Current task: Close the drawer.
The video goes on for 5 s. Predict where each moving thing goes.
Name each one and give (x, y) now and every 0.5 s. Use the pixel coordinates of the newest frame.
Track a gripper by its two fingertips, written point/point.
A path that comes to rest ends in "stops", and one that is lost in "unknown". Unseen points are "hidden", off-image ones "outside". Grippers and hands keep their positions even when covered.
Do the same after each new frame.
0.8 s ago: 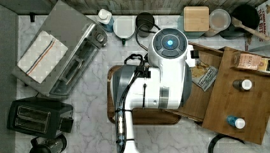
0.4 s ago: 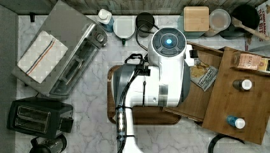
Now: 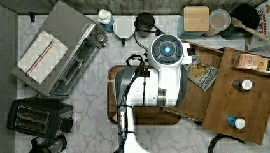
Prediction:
wooden drawer with black handle: (194, 82) (194, 82) (194, 82) (194, 82) (194, 82) (194, 82) (194, 82) (198, 83) (208, 85) (224, 90) (233, 93)
bag of chips: (199, 72) (199, 72) (199, 72) (199, 72) (199, 72) (199, 72) (199, 72) (202, 73) (211, 76) hidden hidden
gripper: (160, 65)/(157, 63) (157, 65)/(154, 64) (155, 62)/(152, 61) (152, 61)/(149, 60) (153, 62)/(150, 61) (153, 64)/(150, 64) (154, 69)/(151, 68) (161, 69)/(158, 69) (172, 71)/(169, 71) (193, 77)/(190, 77) (198, 79)/(195, 78)

